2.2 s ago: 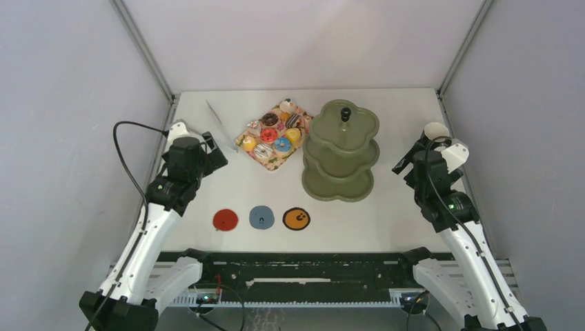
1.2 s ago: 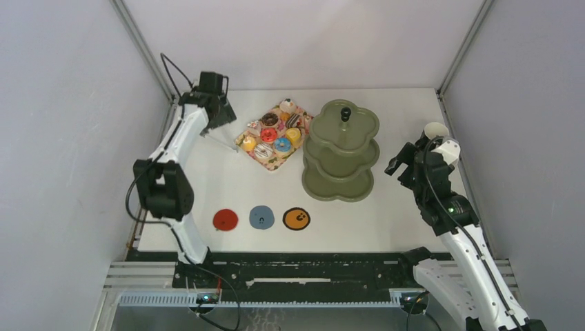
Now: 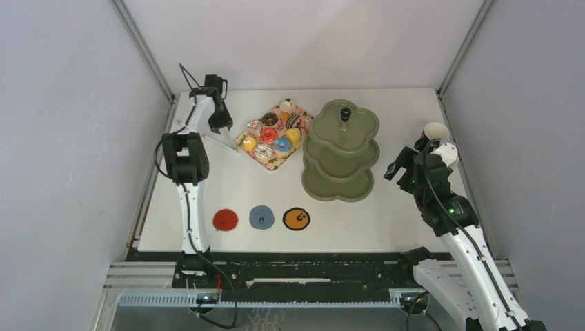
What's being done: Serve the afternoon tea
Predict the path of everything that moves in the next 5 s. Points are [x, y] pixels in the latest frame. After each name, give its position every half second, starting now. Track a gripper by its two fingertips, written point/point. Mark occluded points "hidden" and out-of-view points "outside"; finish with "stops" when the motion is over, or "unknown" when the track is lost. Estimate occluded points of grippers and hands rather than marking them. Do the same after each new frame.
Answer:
metal tongs with white handle: [214, 131] [213, 131] [210, 138] [208, 153] [209, 168] [211, 169] [210, 169] [210, 169] [215, 165] [228, 162] [240, 168]
robot's left gripper: [221, 133]/[228, 130] [223, 138]/[230, 136] [224, 142]/[224, 142] [218, 169]/[218, 169] [210, 167]/[225, 162] [206, 180]/[229, 169] [206, 185]/[227, 176] [203, 178]/[222, 169] [210, 163]/[210, 163] [235, 164]/[236, 165] [233, 171]/[241, 171]
robot's right gripper: [391, 166]/[416, 179] [389, 168]/[414, 180] [388, 167]/[413, 179] [381, 165]/[405, 175] [378, 168]/[402, 177] stops

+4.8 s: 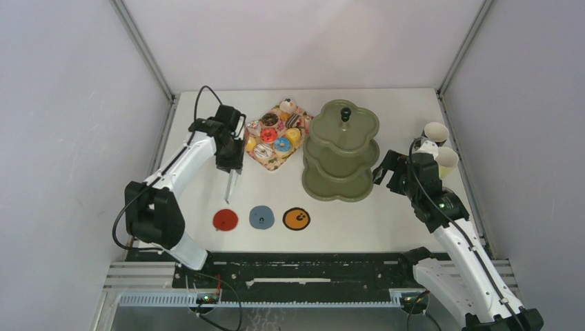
metal tongs with white handle: [236, 171] [249, 161] [251, 156] [251, 155] [253, 155] [251, 155] [246, 158] [251, 186] [257, 186] [268, 180] [279, 177]
white striped donut: [263, 152] [264, 152] [265, 152] [266, 150] [267, 149] [267, 149] [263, 148] [279, 173] [288, 171] [298, 163] [306, 164]
robot's left gripper: [232, 172]/[240, 172] [241, 168]/[249, 167] [243, 165]/[252, 164] [241, 163]/[249, 161] [246, 164]/[253, 162] [244, 163]/[251, 161] [238, 164]/[246, 162] [246, 190]/[253, 191] [252, 190]/[259, 191] [263, 182]/[270, 182] [275, 180]/[281, 180]

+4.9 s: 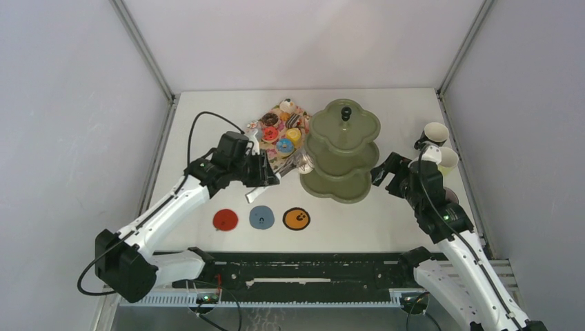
metal tongs with white handle: [276, 177] [291, 172] [303, 162] [306, 161] [303, 163] [286, 162] [264, 159] stops
robot's left gripper: [272, 182]/[279, 182] [288, 178]/[294, 177] [300, 166]/[306, 165] [300, 168]/[308, 167] [300, 170]/[307, 169] [286, 176]/[292, 176] [262, 169]/[267, 168] [261, 168]/[267, 166] [260, 164]/[266, 161] [260, 166]/[269, 163] [266, 167]/[270, 165]

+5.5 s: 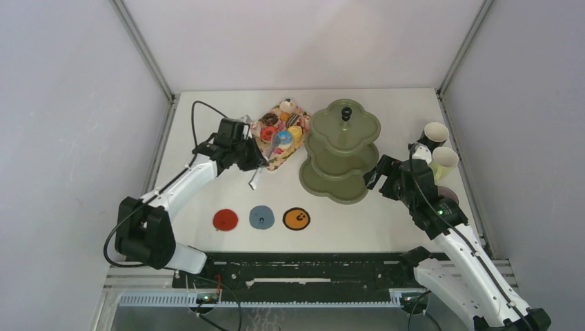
metal tongs with white handle: [267, 158] [260, 153] [272, 148] [286, 157] [289, 158] [284, 156] [272, 152] [243, 149] [236, 144] [247, 137] [250, 136]
blue donut: [283, 139] [278, 129] [297, 121] [316, 135] [321, 142] stops
robot's left gripper: [266, 165]/[267, 165] [257, 159]/[259, 159] [263, 154]/[266, 153] [288, 160]/[291, 161] [286, 161]/[293, 161] [283, 159]/[291, 160] [274, 155]/[282, 156] [241, 147]/[248, 146] [232, 153]/[239, 150] [244, 145]/[252, 143] [248, 147]/[256, 145]

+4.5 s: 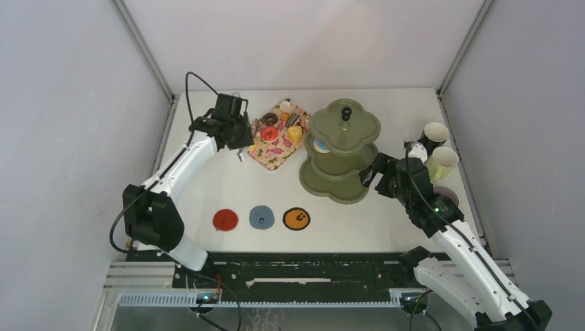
metal tongs with white handle: [248, 136] [251, 136] [252, 136] [250, 141] [247, 159] [258, 186] [277, 191] [290, 181] [295, 175] [291, 175] [274, 178]
triangular cake slice: [255, 125] [257, 125] [258, 123] [261, 123] [273, 127] [299, 156] [323, 167] [333, 162] stops
robot's left gripper: [244, 144]/[253, 142] [249, 147]/[256, 145] [251, 147]/[257, 145] [246, 146]/[253, 146] [240, 159]/[247, 160] [254, 193]/[259, 197] [271, 193]/[276, 197] [285, 185]/[290, 189] [290, 176]/[296, 182] [285, 177]/[293, 184] [268, 181]/[275, 188]
robot's right gripper: [361, 173]/[383, 181] [362, 173]/[384, 181] [363, 173]/[385, 181] [363, 173]/[385, 181] [367, 170]/[389, 179] [377, 167]/[399, 177] [383, 168]/[405, 180] [383, 171]/[405, 182] [383, 171]/[405, 182] stops

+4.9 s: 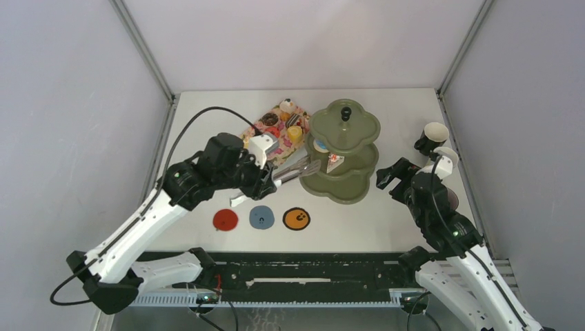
metal tongs with white handle: [275, 179] [262, 169] [250, 159] [237, 148] [241, 148] [245, 147] [244, 147] [244, 147] [250, 162] [251, 167] [246, 164]
round yellow pastry: [249, 144] [249, 144] [249, 144] [250, 144] hidden hidden [256, 138] [259, 132] [265, 150] [267, 155] [265, 155]
robot's left gripper: [269, 182]/[276, 189] [240, 166]/[247, 167] [231, 159]/[239, 157] [233, 156]/[243, 154] [237, 158]/[248, 157] [246, 156]/[248, 155] [243, 151]/[245, 151] [242, 150]/[246, 149] [250, 171]/[253, 171] [248, 172]/[256, 172] [243, 170]/[252, 170]

